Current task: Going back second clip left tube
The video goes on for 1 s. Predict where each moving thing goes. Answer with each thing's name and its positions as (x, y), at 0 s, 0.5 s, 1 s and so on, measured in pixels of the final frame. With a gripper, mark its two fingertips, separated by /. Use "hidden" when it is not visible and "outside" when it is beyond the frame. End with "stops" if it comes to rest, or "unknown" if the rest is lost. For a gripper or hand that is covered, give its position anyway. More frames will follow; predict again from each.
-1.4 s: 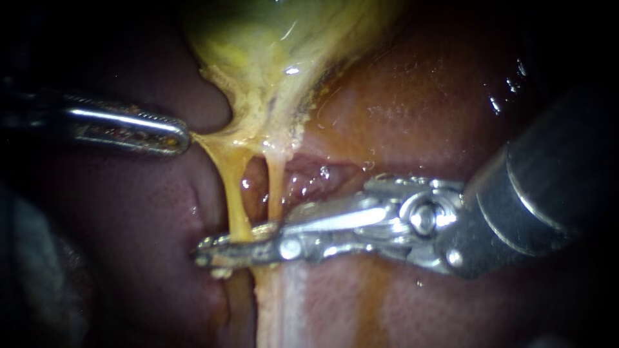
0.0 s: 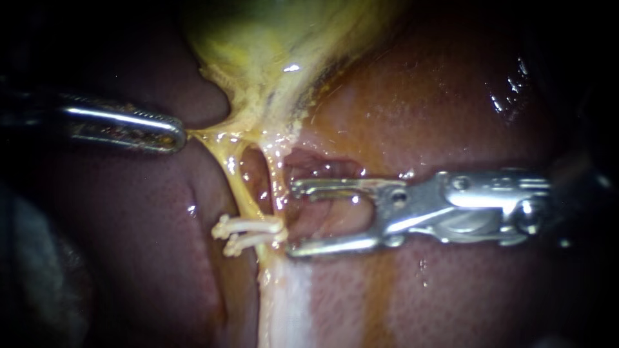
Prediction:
white surgical clip: (248, 227) (249, 228) (261, 235)
white surgical clip: (252, 242) (254, 242) (266, 252)
left gripper: (186, 131)/(184, 140) (188, 132)/(187, 141) (221, 146)/(219, 154)
right gripper: (293, 189)/(289, 250) (376, 163)/(375, 231) (392, 159)/(392, 228)

